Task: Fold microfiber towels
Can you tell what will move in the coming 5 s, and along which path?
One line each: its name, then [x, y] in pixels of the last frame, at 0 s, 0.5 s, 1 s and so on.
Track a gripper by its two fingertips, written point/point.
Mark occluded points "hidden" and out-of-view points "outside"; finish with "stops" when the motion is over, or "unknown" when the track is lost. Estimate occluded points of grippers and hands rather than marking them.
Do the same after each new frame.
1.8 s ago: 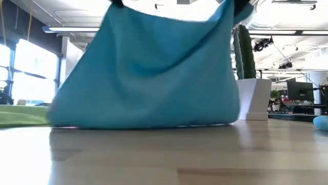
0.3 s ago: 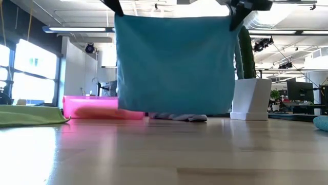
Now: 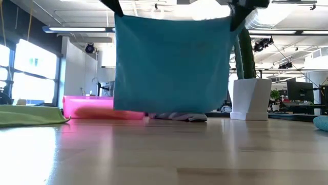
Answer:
blue microfiber towel: [172, 64] [186, 92] [188, 112] [191, 115] [191, 123] [190, 129] [189, 129] [189, 130] [189, 131] [182, 120] [184, 101]
robot's left gripper: [121, 15]/[121, 15] [99, 46]/[99, 46] [70, 84]/[70, 84] [58, 77]/[58, 77] [48, 88]/[48, 88] [49, 88]/[49, 88] [47, 88]/[47, 88] [46, 87]/[46, 87] [44, 86]/[44, 86] [47, 72]/[47, 72] [74, 49]/[74, 49]
robot's right gripper: [232, 31]/[232, 31] [274, 71]/[274, 71] outside outside outside outside outside outside outside outside outside

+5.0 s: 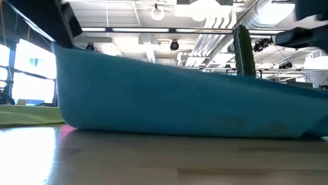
blue microfiber towel: [184, 101] [186, 106] [188, 111] [190, 116] [193, 120] [195, 122] [195, 122] [194, 122] [190, 123] stops
robot's left gripper: [74, 49]/[74, 49] [103, 76]/[103, 76] [115, 83]/[115, 83] [117, 93]/[117, 93] [116, 101]/[116, 102] [119, 95]/[117, 98] [120, 107]/[118, 108] [106, 123]/[104, 125] [95, 128]/[93, 129] stops
robot's right gripper: outside [285, 108]/[285, 108] [259, 103]/[259, 103] [258, 113]/[258, 113] [259, 112]/[251, 108] [271, 96]/[264, 95] [280, 105]/[281, 108] [270, 115]/[280, 119] [267, 120]/[277, 126] [258, 122]/[268, 129] [264, 126]/[265, 126]

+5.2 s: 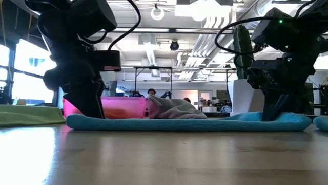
blue microfiber towel: [190, 123] [213, 119] [224, 112] [208, 110] [191, 108] [185, 107] [179, 108] [173, 114] [173, 117] [175, 120] [175, 120]
robot's left gripper: [100, 124]/[98, 126] [107, 117]/[105, 117] [99, 116]/[95, 117] [90, 116]/[84, 118] [104, 107]/[100, 111] [105, 106]/[102, 110] [106, 105]/[103, 109] [107, 105]/[103, 108] [106, 105]/[103, 108] [117, 91]/[111, 94] [142, 68]/[137, 69]
robot's right gripper: [266, 126]/[266, 126] [277, 109]/[277, 109] [267, 87]/[267, 87] [221, 80]/[221, 80] [189, 83]/[189, 83] [177, 80]/[177, 80] [167, 82]/[167, 82] [146, 76]/[155, 81] [182, 76]/[187, 75] [190, 92]/[190, 90] [220, 98]/[217, 94]

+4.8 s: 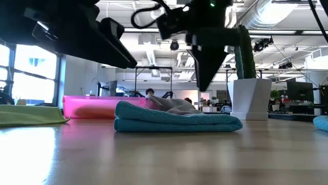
robot's left gripper: [135, 65]/[129, 65] [156, 90]/[151, 95] [156, 92]/[161, 86] [112, 102]/[124, 97] [107, 123]/[123, 114] [111, 127]/[127, 111] [118, 121]/[132, 105] [117, 124]/[132, 110] [117, 124]/[129, 109] [116, 118]/[130, 102] [105, 115]/[123, 96]
robot's right gripper: [204, 92]/[202, 88] [227, 102]/[223, 99] [241, 119]/[237, 115] [234, 120]/[228, 116] [238, 130]/[230, 126] [243, 127]/[234, 125] [243, 127]/[235, 126] [248, 129]/[239, 127] [242, 128]/[237, 126] stops

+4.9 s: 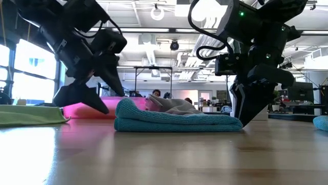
blue microfiber towel: [175, 119] [176, 119] [176, 119] [174, 118] [176, 108] [174, 88] [163, 77] [131, 86] [115, 88] [125, 83] [123, 86]
robot's left gripper: [107, 111]/[122, 95] [119, 129]/[143, 105] [132, 130]/[152, 111] [139, 121]/[139, 121] [157, 91]/[157, 91] [167, 65]/[167, 65] [163, 56]/[163, 55] [120, 79]/[120, 79] [104, 80]/[104, 80] [131, 67]/[131, 67] [109, 81]/[109, 81]
robot's right gripper: [239, 127]/[236, 126] [236, 125]/[233, 125] [234, 124]/[231, 124] [234, 124]/[231, 124] [234, 124]/[231, 124] [231, 123]/[228, 123] [229, 122]/[226, 121] [222, 118]/[219, 118] stops

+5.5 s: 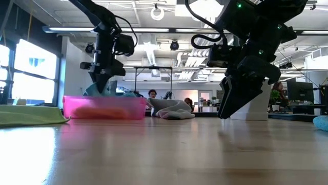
green microfiber towel: [29, 116] [29, 116] [29, 116] [29, 116] [29, 116] [29, 116] [42, 117] [59, 119] [69, 121] stops
robot's left gripper: [96, 91]/[97, 91] [89, 89]/[92, 92] [94, 86]/[98, 89] [108, 64]/[112, 62] [22, 53]/[16, 46] [16, 87]/[14, 92] [23, 119]/[24, 123] [125, 92]/[126, 84] [101, 64]/[96, 42] [77, 39]/[65, 5] [74, 37]/[61, 2]
robot's right gripper: [222, 118]/[219, 118] [222, 118]/[219, 118] [222, 118]/[219, 118] [222, 118]/[219, 118] [219, 116]/[216, 116] [215, 114]/[218, 117] [210, 111]/[213, 114] [188, 73]/[184, 78] [175, 88]/[165, 84] [153, 126]/[145, 118] [153, 133]/[149, 129]

